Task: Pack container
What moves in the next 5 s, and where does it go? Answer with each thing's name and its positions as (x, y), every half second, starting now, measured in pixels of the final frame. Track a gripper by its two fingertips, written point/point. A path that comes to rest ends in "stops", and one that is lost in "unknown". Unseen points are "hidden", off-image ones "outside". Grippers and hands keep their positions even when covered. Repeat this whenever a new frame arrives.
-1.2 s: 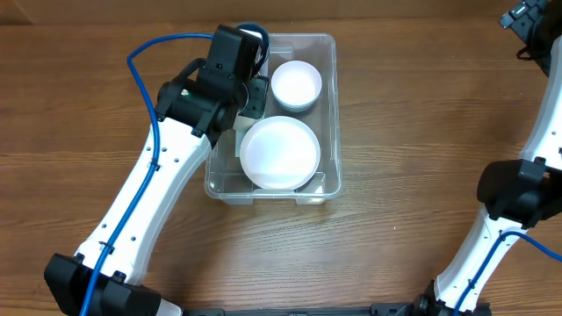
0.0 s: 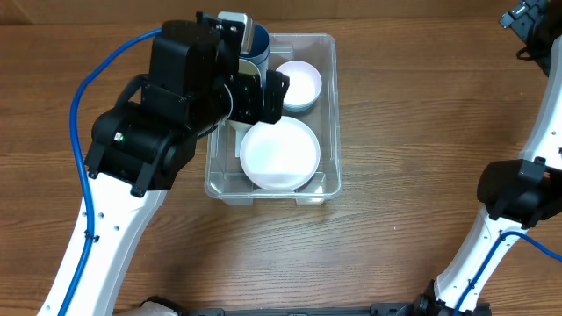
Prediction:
robot's left gripper: (232, 71)/(285, 80) (87, 124)/(164, 128) (122, 161)/(184, 170) (142, 171)/(195, 178) (156, 184)/(201, 187) stops
robot's right gripper: (514, 25)/(548, 60) (514, 25)/(548, 60) (514, 25)/(548, 60) (514, 25)/(548, 60) (514, 25)/(548, 60) (514, 25)/(548, 60) (433, 10)/(476, 38) (443, 44)/(488, 72) (422, 148)/(468, 153) (401, 176)/(447, 175) (396, 180)/(440, 178)

